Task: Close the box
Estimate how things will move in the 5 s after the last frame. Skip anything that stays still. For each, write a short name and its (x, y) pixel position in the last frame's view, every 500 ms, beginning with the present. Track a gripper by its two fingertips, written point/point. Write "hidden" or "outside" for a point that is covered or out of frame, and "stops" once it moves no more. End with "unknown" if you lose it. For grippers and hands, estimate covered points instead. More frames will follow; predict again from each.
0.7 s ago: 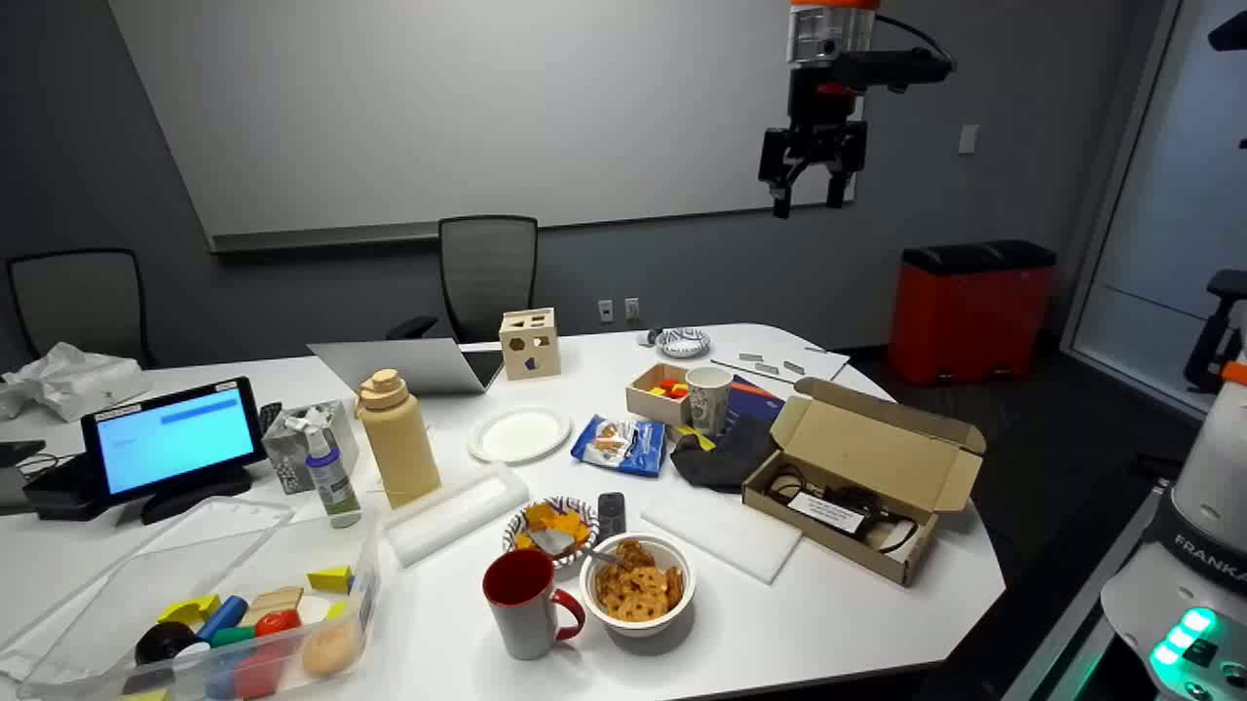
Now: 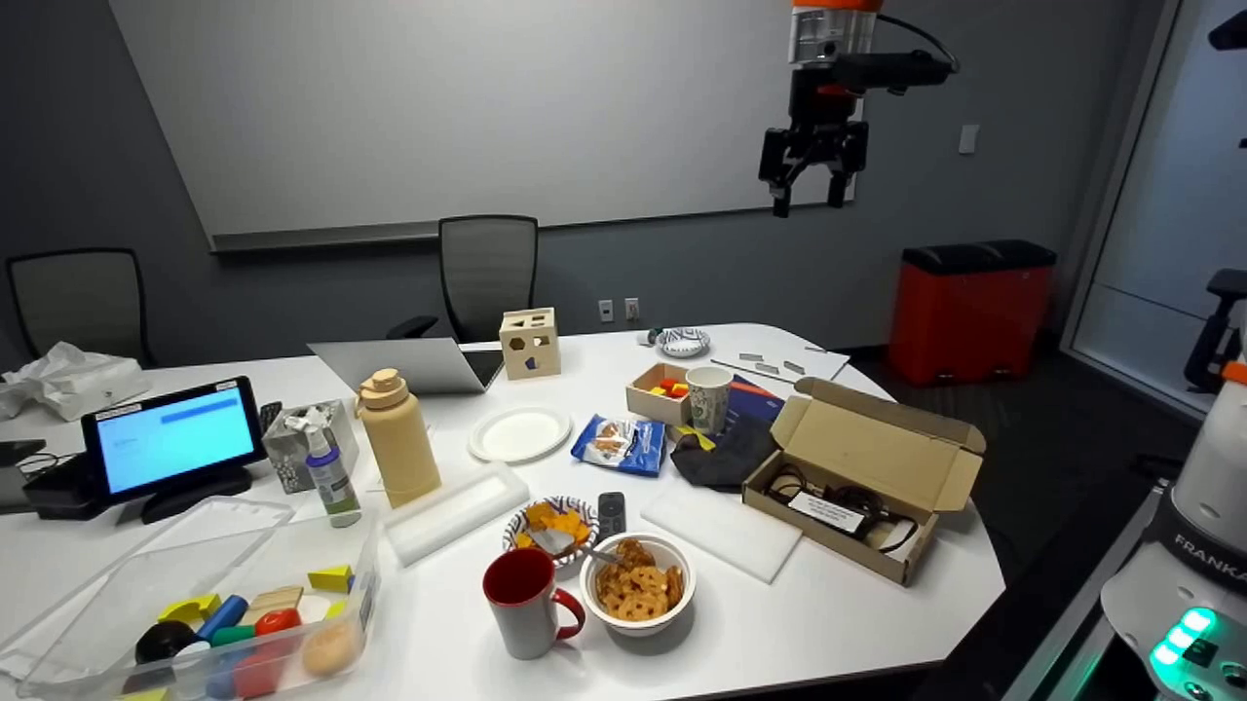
brown cardboard box: (863, 481) (863, 481) (863, 481) (863, 481) (863, 481) (863, 481) (863, 481) (863, 479) (861, 476) (856, 485) (845, 507)
gripper: (834, 209)/(784, 219) (877, 216)/(823, 218) (916, 282)/(860, 277) (908, 346)/(855, 336) (897, 379)/(848, 365) (888, 402)/(841, 385) (897, 433)/(849, 415) (892, 448)/(843, 430) (874, 442)/(825, 424) (873, 452)/(820, 434) (862, 467)/(808, 453)

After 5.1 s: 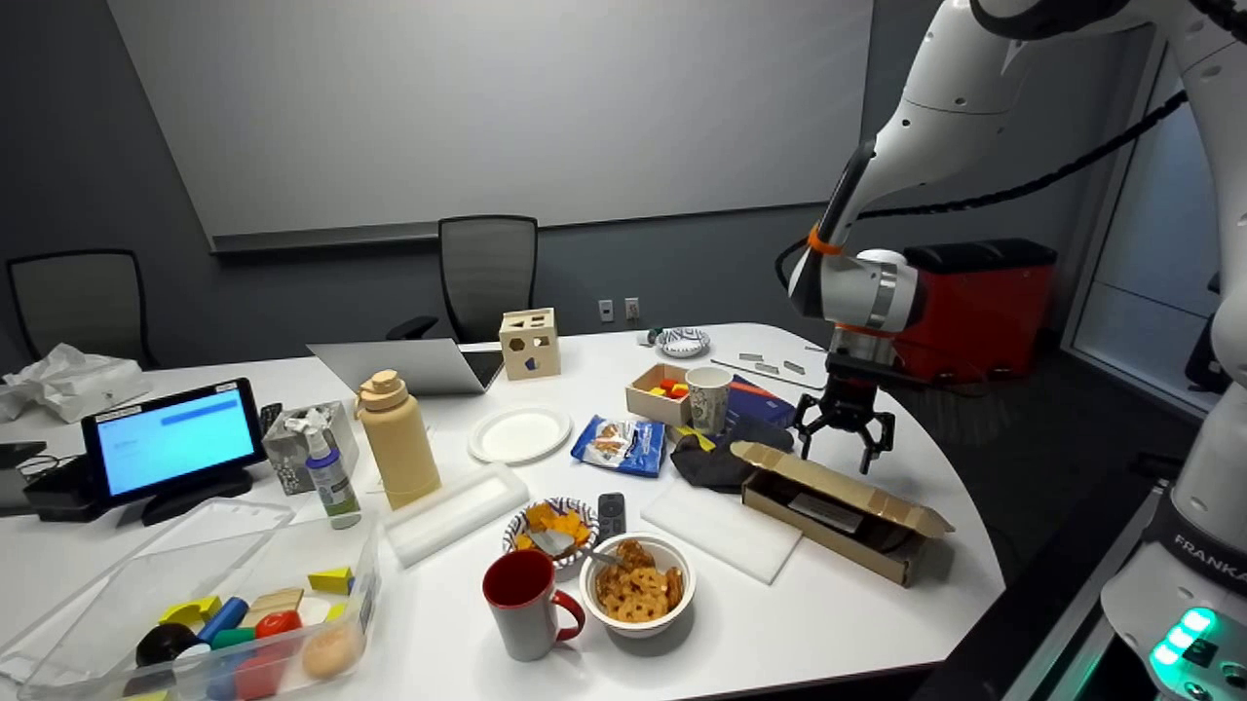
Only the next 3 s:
brown cardboard box: (842, 512) (842, 522) (844, 526) (859, 528) (871, 530) (860, 522) (854, 518)
gripper: (862, 474)/(808, 461) (871, 497)/(815, 491) (875, 507)/(821, 508) (897, 515)/(849, 528) (898, 510)/(857, 530) (889, 498)/(846, 516) (852, 457)/(805, 468)

